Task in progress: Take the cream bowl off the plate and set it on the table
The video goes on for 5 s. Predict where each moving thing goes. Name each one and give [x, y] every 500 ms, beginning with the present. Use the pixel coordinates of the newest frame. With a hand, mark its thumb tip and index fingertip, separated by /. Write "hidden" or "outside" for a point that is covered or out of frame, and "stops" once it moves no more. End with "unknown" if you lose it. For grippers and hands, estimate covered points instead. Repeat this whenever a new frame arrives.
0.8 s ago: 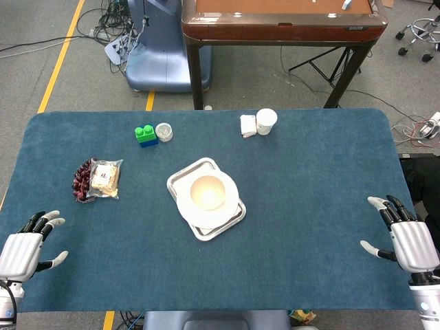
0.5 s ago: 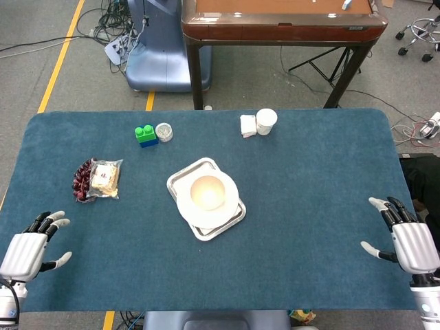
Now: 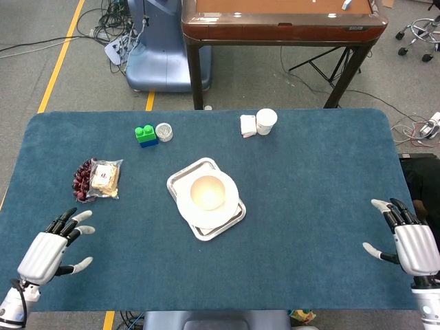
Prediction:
left robot hand: [91, 258]/[93, 230] [133, 258]/[138, 239] [168, 244]/[173, 226] [186, 234]/[192, 216] [190, 219]/[195, 202] [191, 216]/[197, 200] [195, 217]/[201, 201] [200, 217]/[206, 202] [204, 215]/[208, 204] [206, 212]/[209, 204] [207, 212]/[210, 204]
right robot hand: [364, 244]/[372, 201] [366, 243]/[374, 207] [372, 241]/[379, 205] [381, 239]/[390, 203] stops

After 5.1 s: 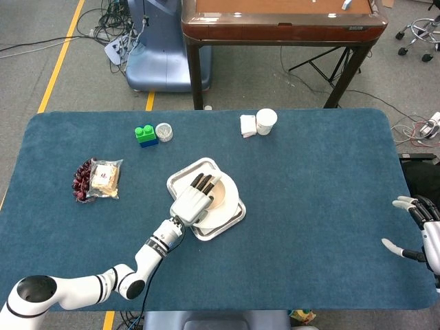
cream bowl: [208, 192] [199, 192] [198, 190] [188, 184] [164, 181] [137, 186] [127, 196] [129, 200] [126, 204] stops
left robot hand: [207, 212]/[210, 204] [207, 211]/[209, 205] [206, 210]/[208, 203] [197, 206]/[199, 198] [175, 204]/[177, 195] [149, 209]/[151, 200] [138, 217]/[141, 209] [140, 221]/[142, 212] [135, 222]/[140, 214] [129, 221]/[136, 205] [107, 223]/[111, 202]

